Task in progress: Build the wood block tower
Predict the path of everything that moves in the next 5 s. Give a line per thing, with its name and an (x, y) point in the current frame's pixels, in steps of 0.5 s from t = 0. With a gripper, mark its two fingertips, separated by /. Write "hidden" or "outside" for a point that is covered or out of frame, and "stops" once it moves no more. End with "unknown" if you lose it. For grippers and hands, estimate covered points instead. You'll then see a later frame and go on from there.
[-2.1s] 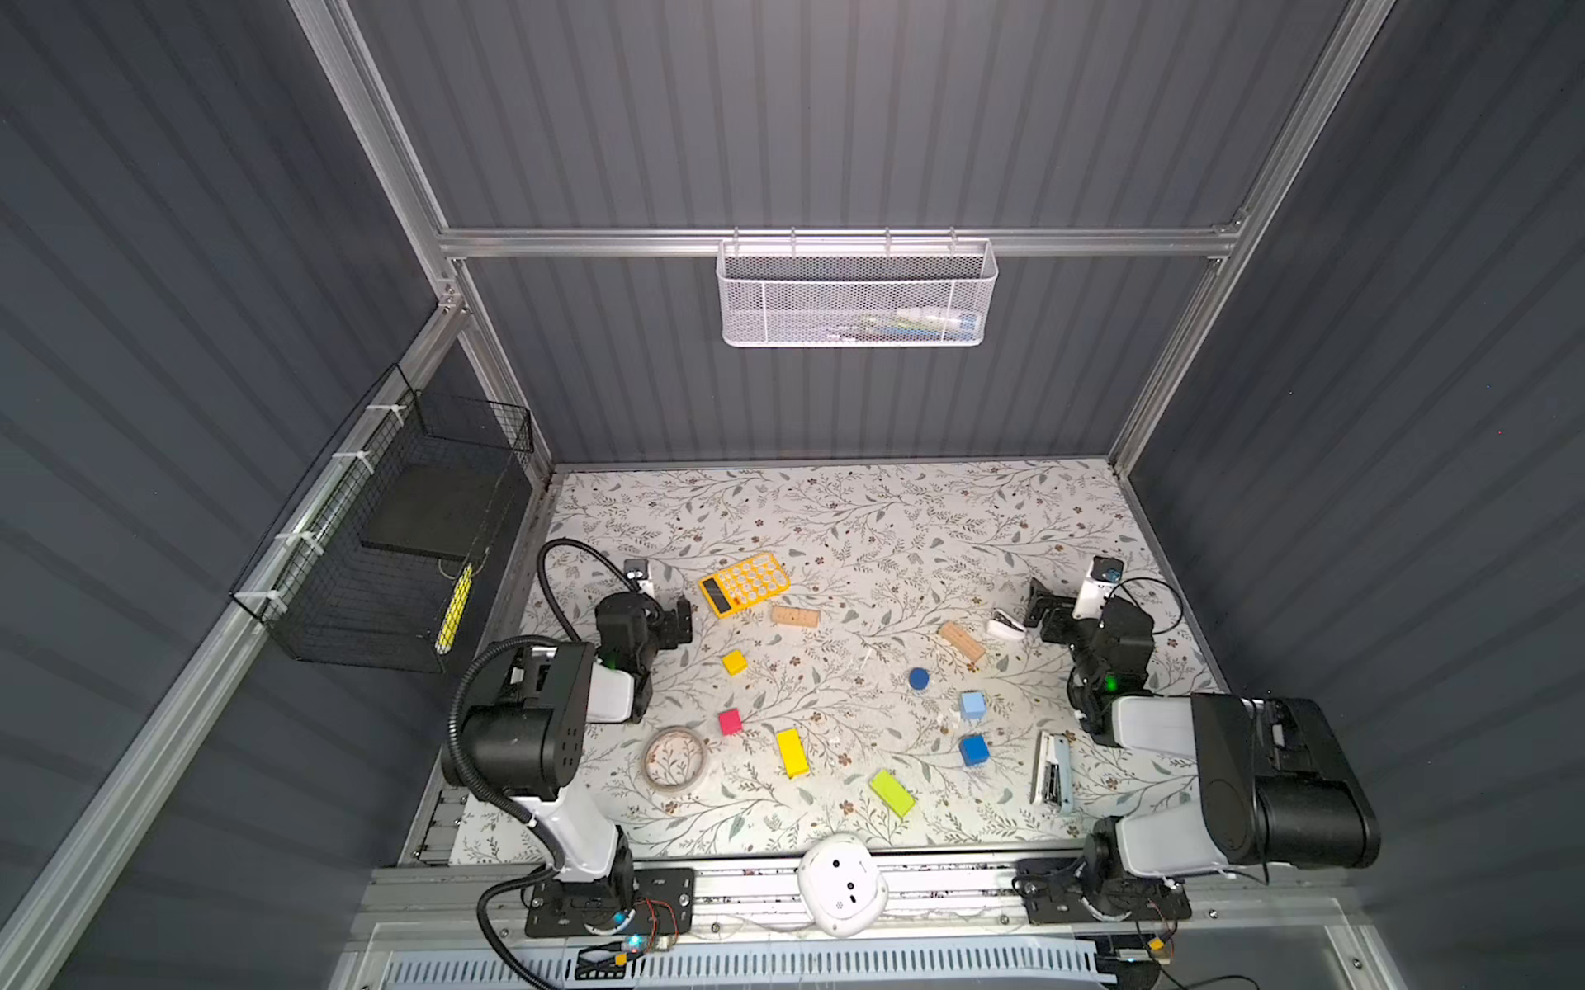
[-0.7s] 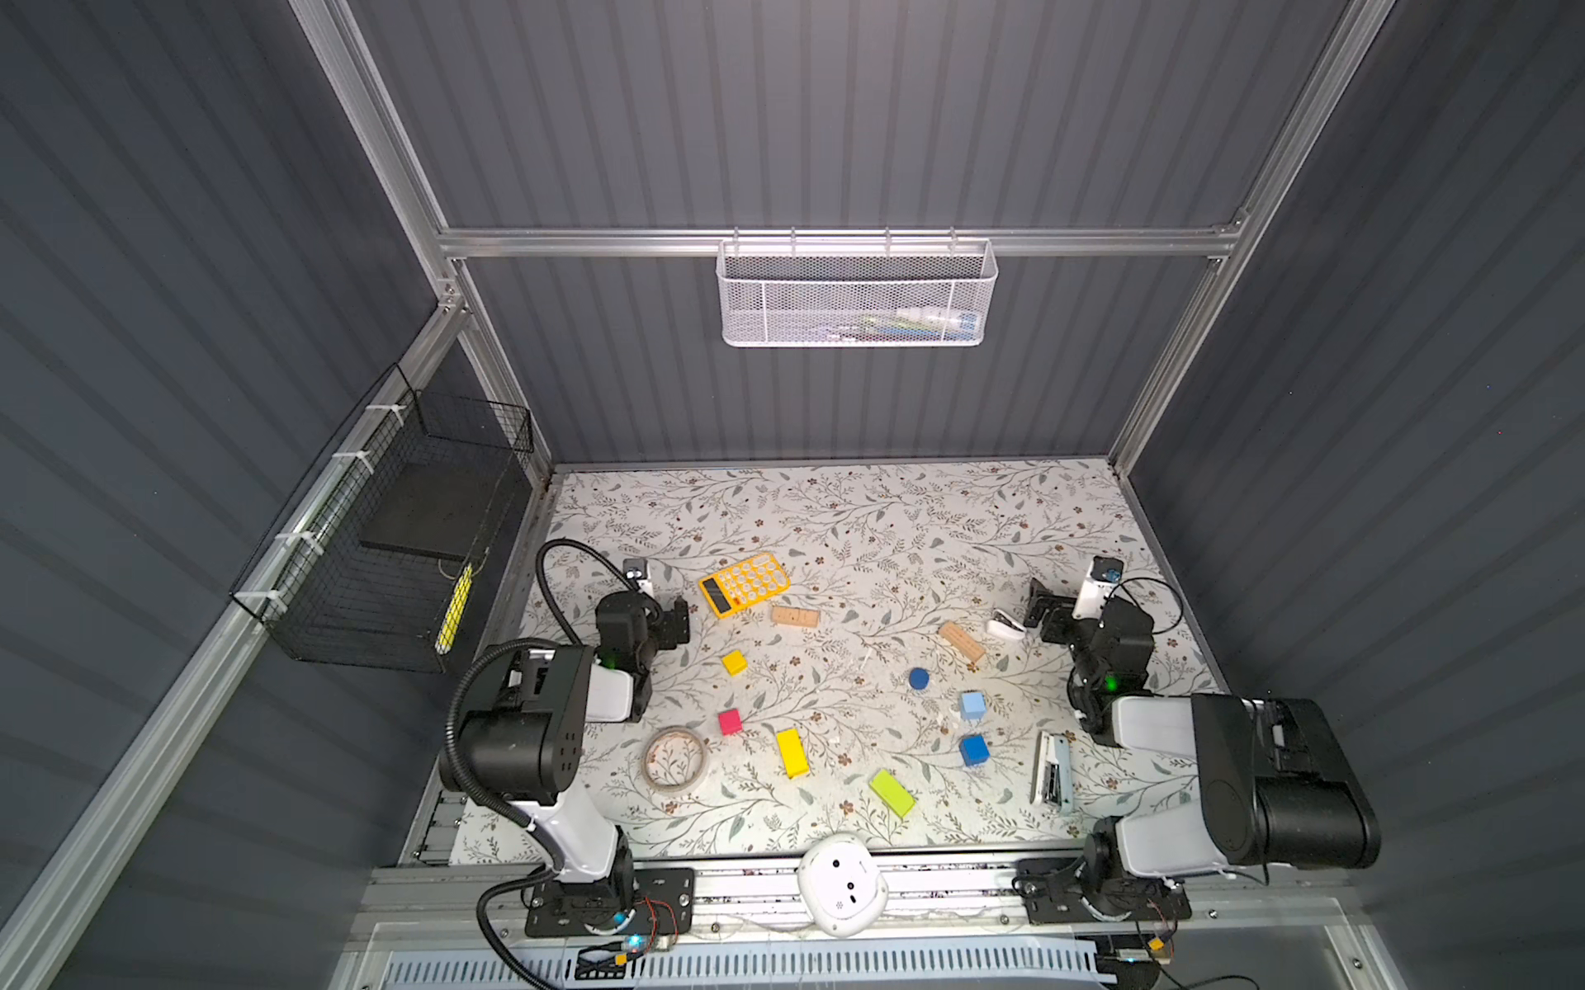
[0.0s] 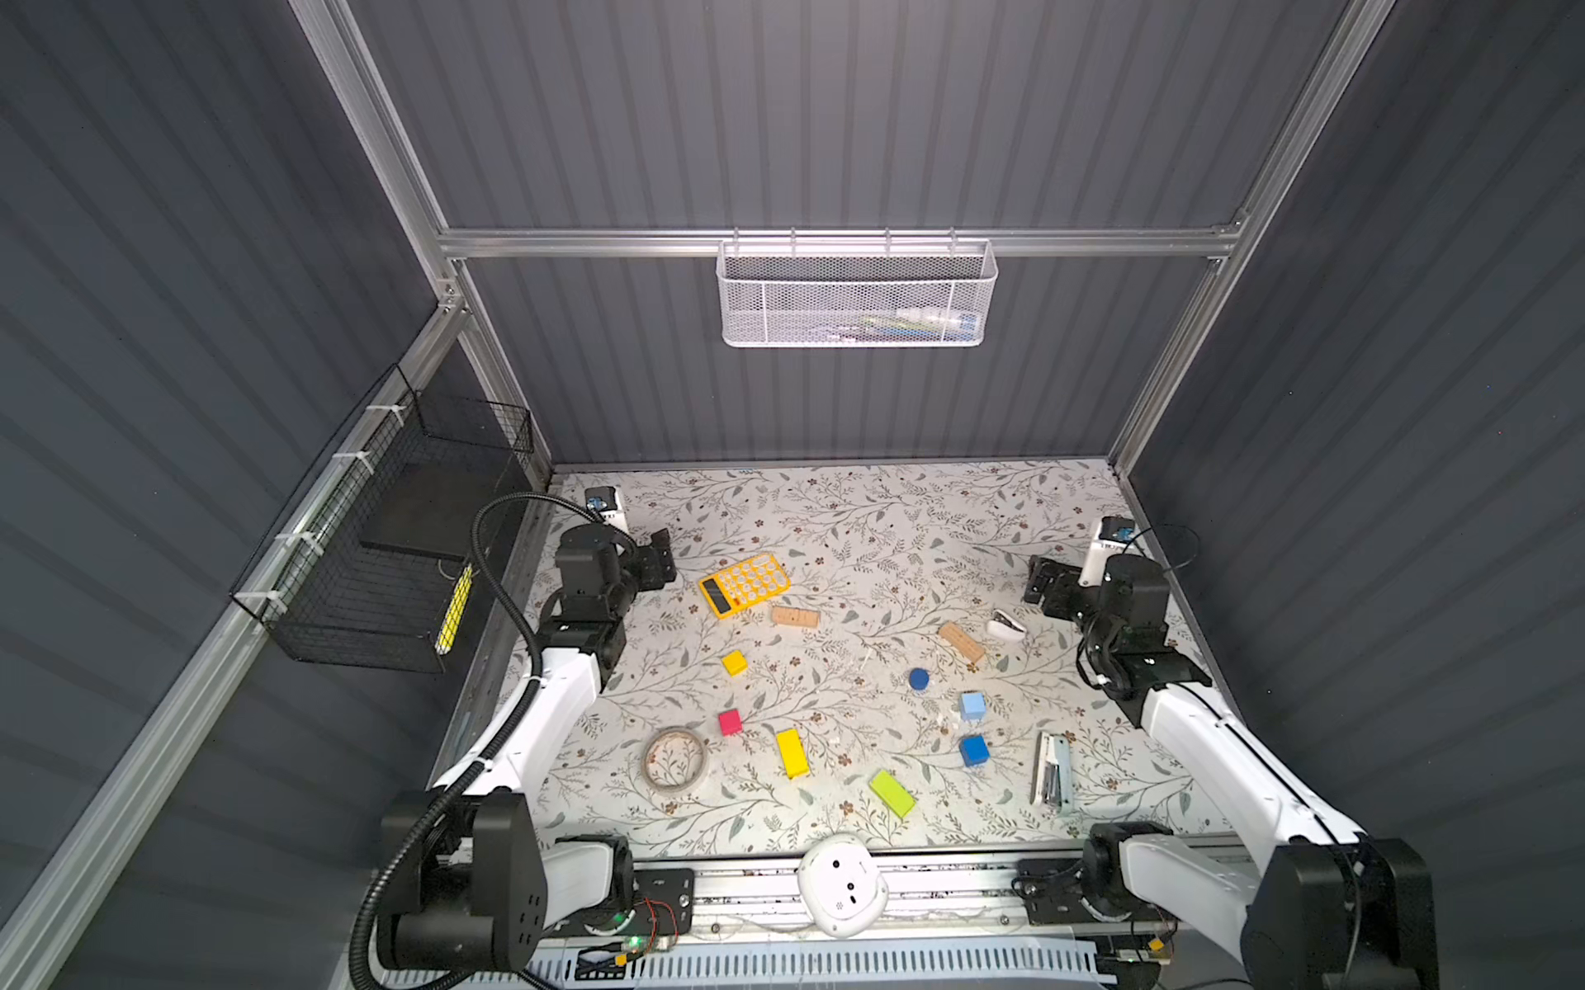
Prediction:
robot's left gripper: (618, 540)/(669, 534) (705, 562)/(751, 561) (710, 562)/(756, 558) (711, 562)/(758, 558) (711, 563)/(758, 559) (710, 567)/(757, 563) stops
robot's right gripper: (1031, 559)/(1090, 571) (955, 592)/(1007, 605) (950, 601)/(1001, 627) (948, 613)/(999, 647) (938, 628)/(989, 660) (940, 621)/(988, 654) (942, 621)/(988, 652) (938, 622)/(979, 648) (922, 616)/(963, 636) (886, 607)/(929, 614) (854, 609)/(896, 606)

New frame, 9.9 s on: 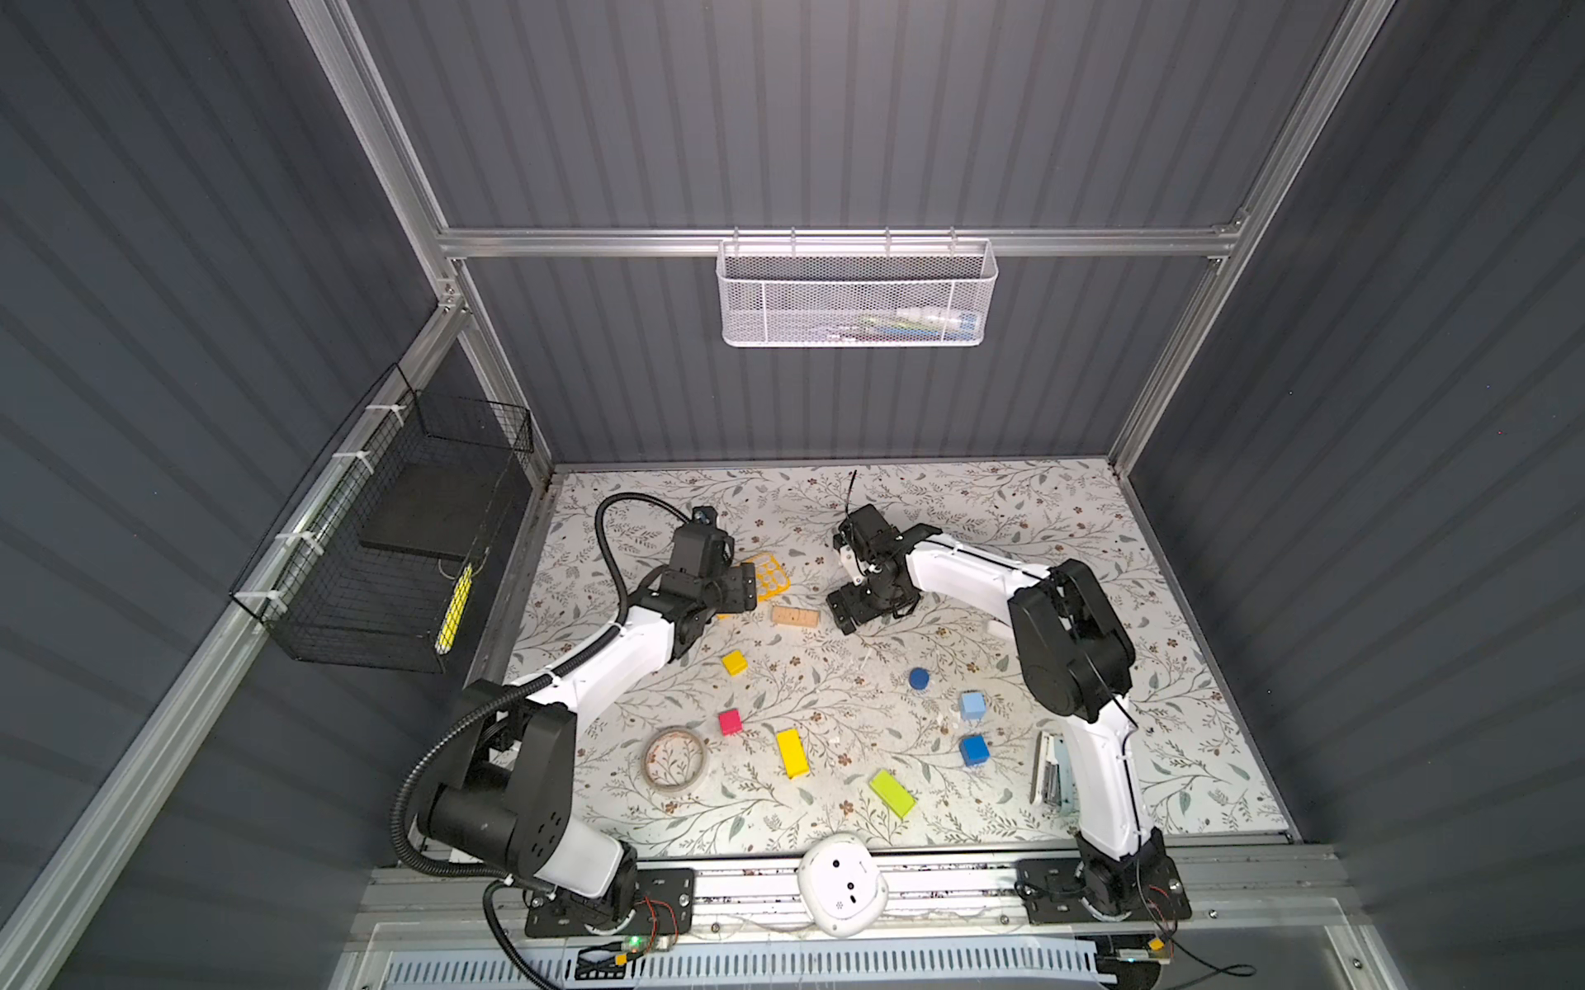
robot's left gripper: (702, 578)/(750, 577) (702, 578)/(750, 577) (701, 580)/(749, 579) (700, 580)/(749, 579) (699, 580)/(748, 579) (699, 580)/(748, 579) (723, 582)/(769, 586) (775, 592)/(817, 605) (776, 601)/(819, 615) stops
robot's right gripper: (836, 624)/(881, 603) (839, 619)/(877, 604) (847, 612)/(889, 607) (850, 613)/(897, 612) (847, 614)/(901, 612) (849, 607)/(904, 606) (863, 577)/(921, 580) (901, 531)/(957, 541) (926, 491)/(977, 507) stops

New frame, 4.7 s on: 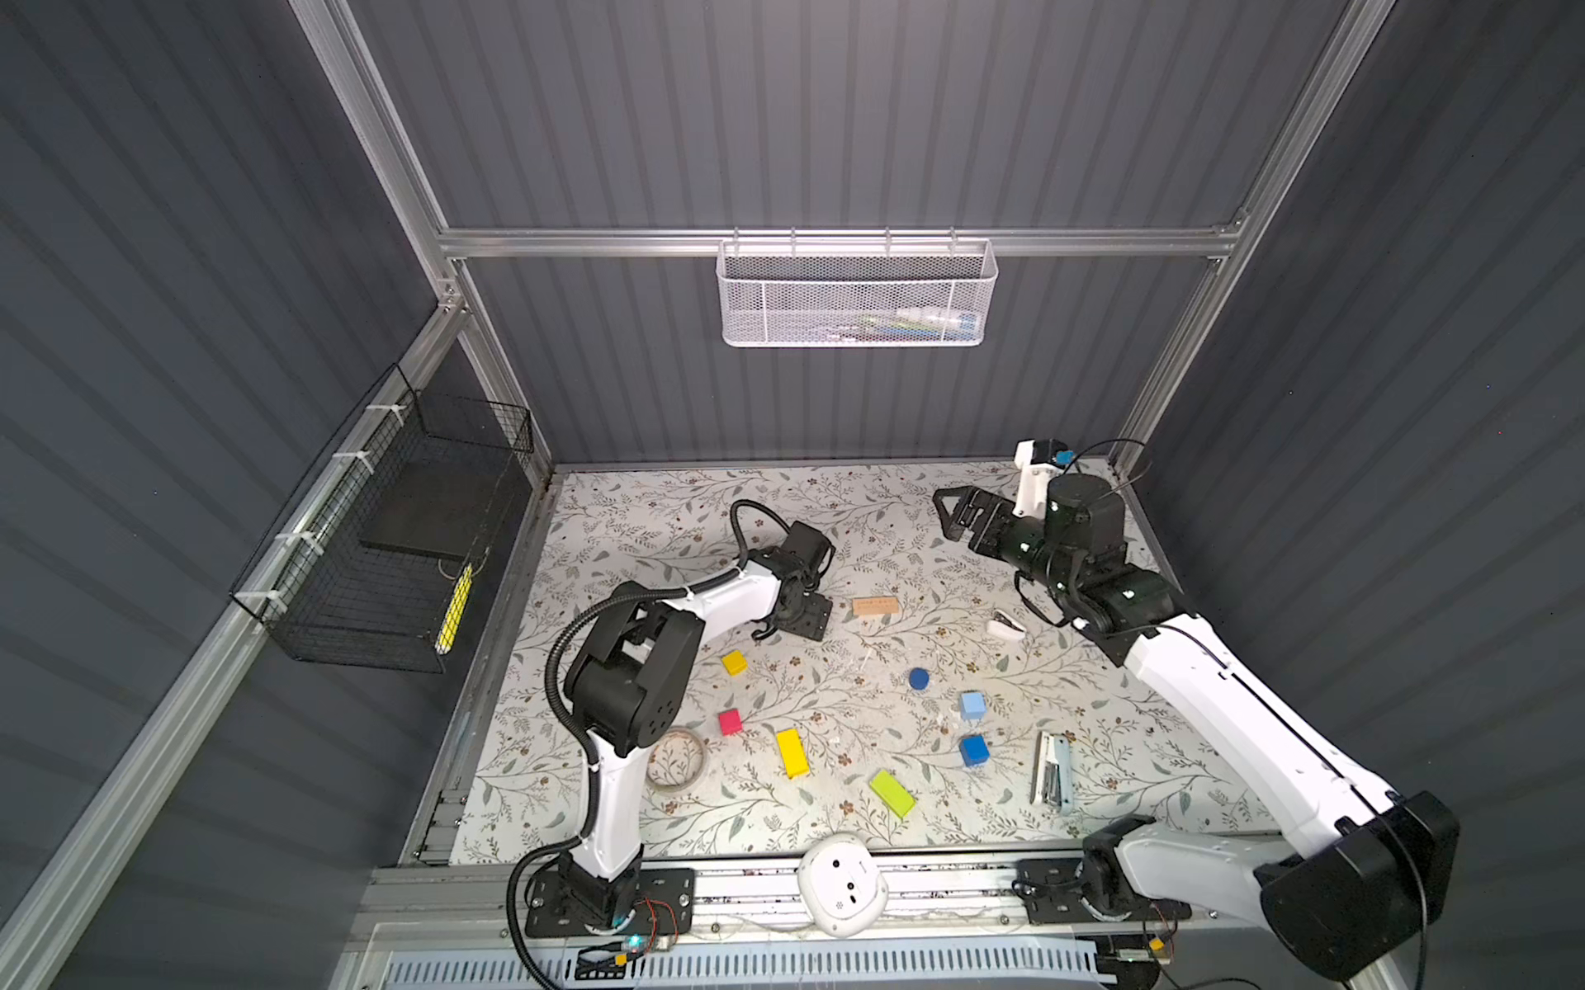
robot's left gripper: (775, 613)/(817, 626) (779, 608)/(820, 619) (779, 610)/(826, 621) (784, 607)/(829, 617) (784, 610)/(824, 617) (792, 626)/(835, 630) (829, 631)/(874, 633) (847, 642)/(891, 641) (857, 638)/(900, 637) stops
robot's right gripper: (935, 495)/(985, 512) (936, 494)/(985, 512) (937, 494)/(985, 512) (938, 494)/(986, 513) (939, 495)/(987, 514) (940, 495)/(987, 515) (957, 497)/(1004, 517) (973, 496)/(1017, 519) (980, 499)/(1023, 524) stops

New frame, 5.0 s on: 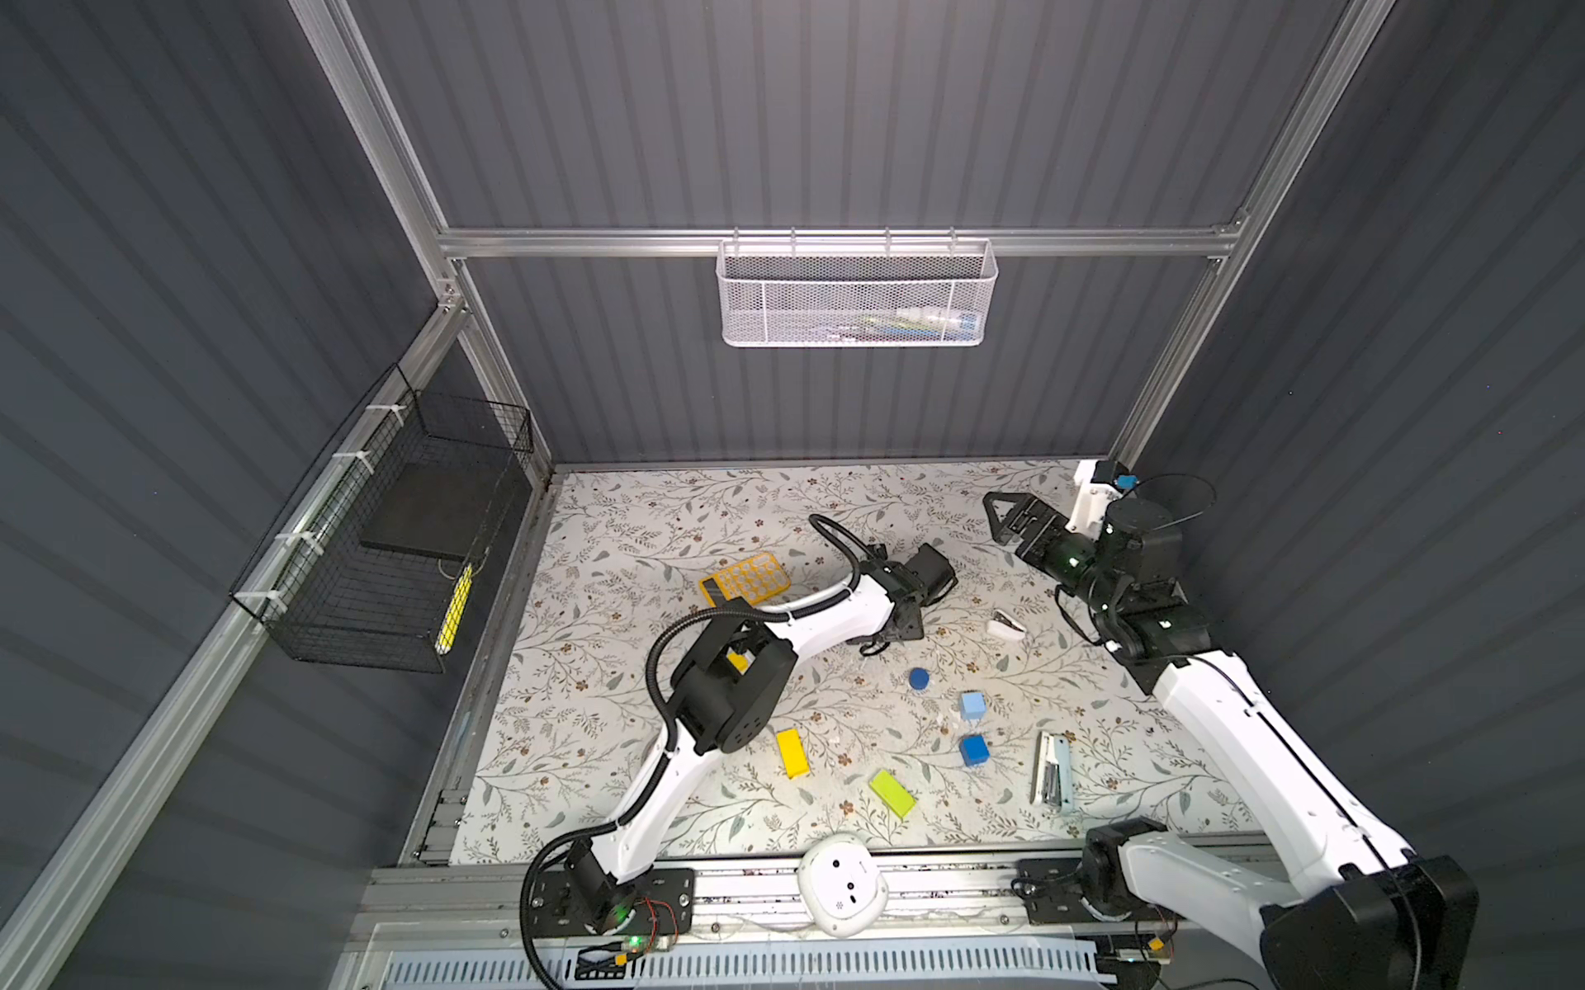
robot's left gripper: (857, 628)/(899, 625) (855, 625)/(897, 621) (855, 624)/(896, 620) (852, 623)/(895, 619) (844, 623)/(899, 618) (845, 624)/(901, 623) (850, 607)/(910, 607) (828, 612)/(837, 610) (835, 634)/(835, 634) (841, 624)/(842, 624) (848, 623)/(849, 622)
robot's right gripper: (987, 497)/(1027, 523) (987, 497)/(1027, 524) (988, 497)/(1028, 524) (987, 496)/(1027, 524) (987, 495)/(1025, 523) (987, 495)/(1025, 523) (980, 499)/(1018, 526) (953, 549)/(963, 555) (927, 598)/(928, 599) (906, 615)/(907, 616) (903, 615)/(904, 616)

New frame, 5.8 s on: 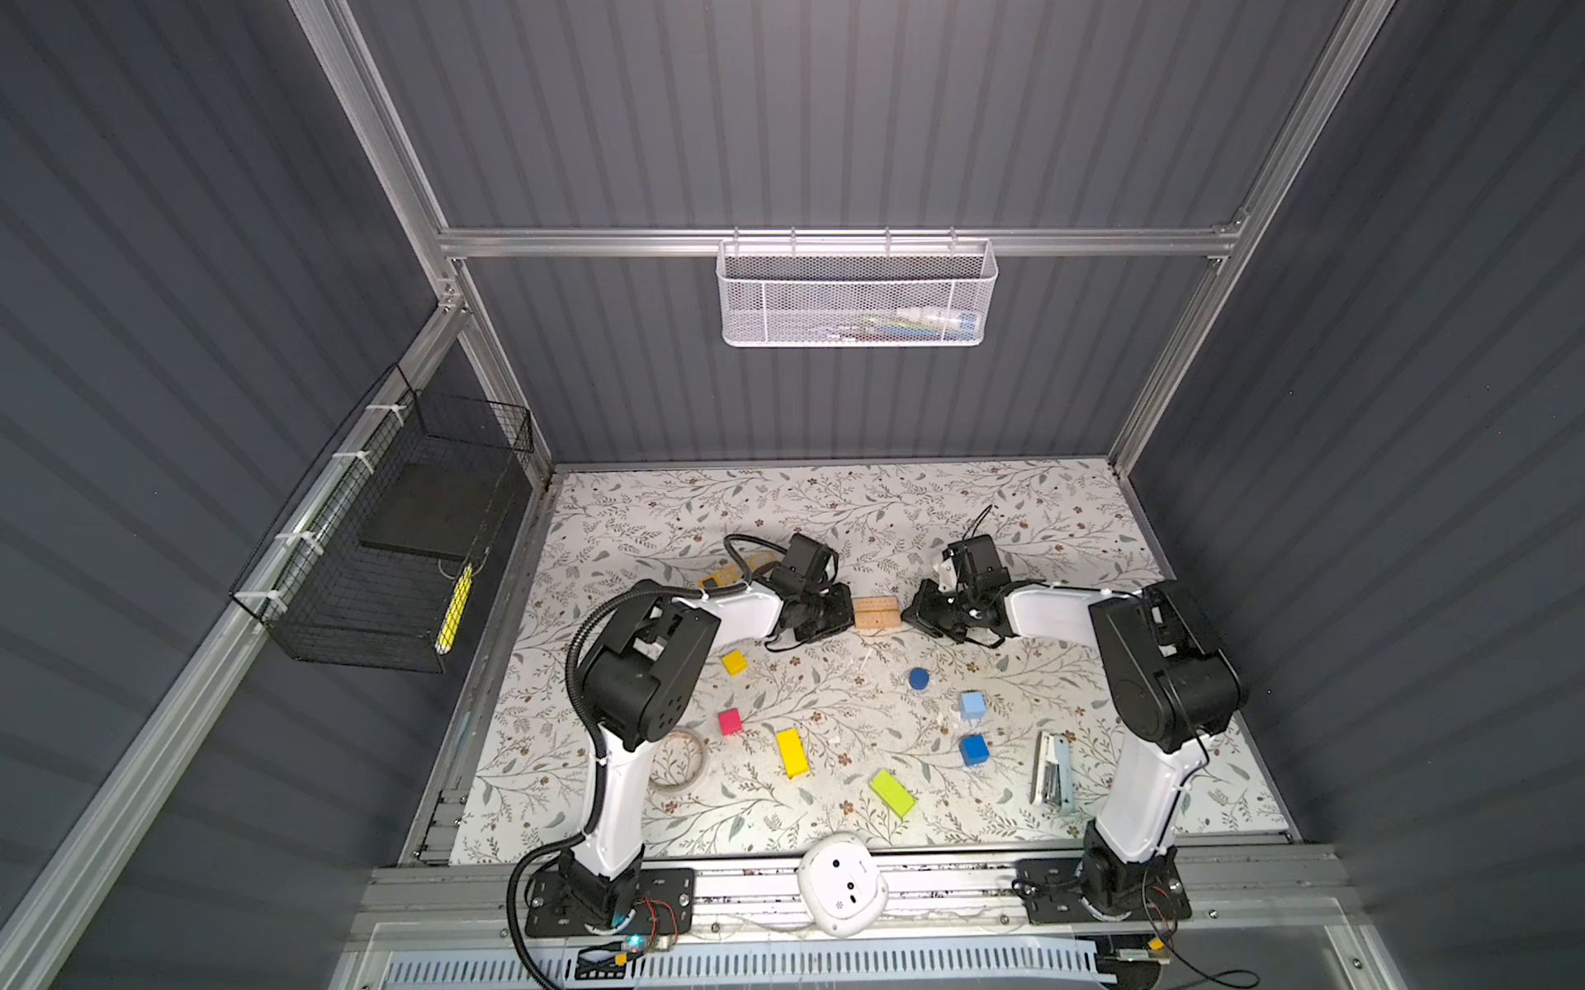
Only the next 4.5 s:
robot's left gripper: (854, 623)/(854, 622) (854, 621)/(855, 621) (852, 619)/(852, 619) (850, 618)/(851, 618) (850, 618)/(851, 617) (848, 616)/(849, 616) (845, 615)/(846, 615) (827, 617)/(828, 617) (812, 616)/(813, 616) (796, 618)/(802, 617)
robot's right gripper: (900, 617)/(901, 618) (900, 617)/(901, 618) (898, 615)/(899, 616) (897, 616)/(898, 616) (898, 615)/(899, 616) (900, 614)/(901, 615) (906, 614)/(906, 615) (915, 619)/(916, 619) (940, 600)/(941, 601) (958, 653)/(977, 659)

